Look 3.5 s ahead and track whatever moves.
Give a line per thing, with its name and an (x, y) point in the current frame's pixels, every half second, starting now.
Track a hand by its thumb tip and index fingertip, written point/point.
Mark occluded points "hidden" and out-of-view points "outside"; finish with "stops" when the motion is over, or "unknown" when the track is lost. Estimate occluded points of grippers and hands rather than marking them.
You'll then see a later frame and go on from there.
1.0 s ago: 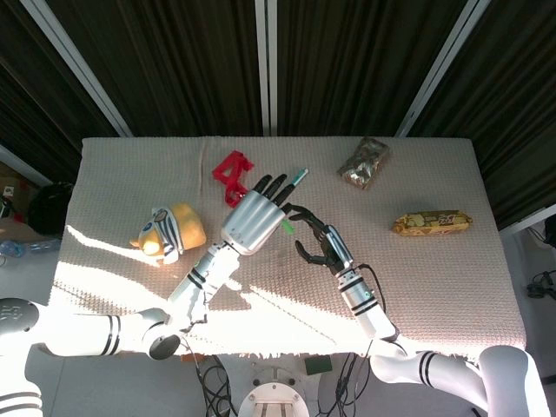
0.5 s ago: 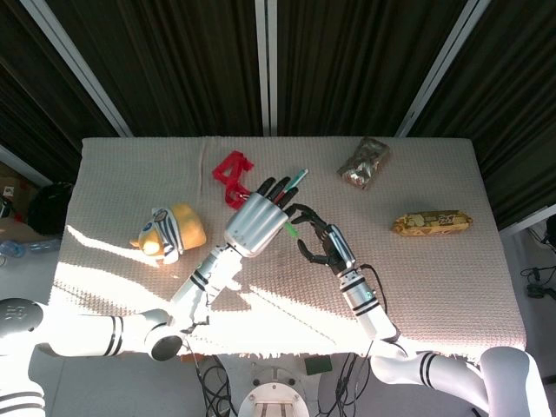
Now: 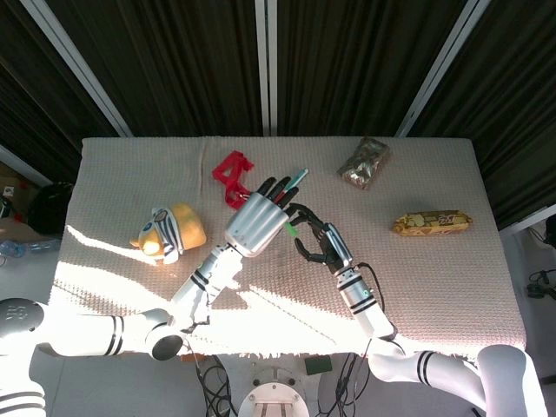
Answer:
thin green stick: (281, 219) (281, 219) (280, 219) (280, 220) (280, 221) (280, 224) (282, 228) (286, 230)
left robot hand: (281, 221)/(289, 211) (280, 221)/(288, 211) (279, 221)/(287, 212) (278, 222)/(287, 211) (278, 224)/(287, 210) (277, 227)/(288, 210) (275, 229)/(285, 211) (272, 231)/(280, 213)
right robot hand: (296, 238)/(290, 224) (296, 238)/(290, 225) (294, 239)/(290, 226) (294, 239)/(291, 227) (294, 238)/(292, 229) (297, 237)/(295, 229) (301, 235)/(299, 229) (305, 234)/(303, 229)

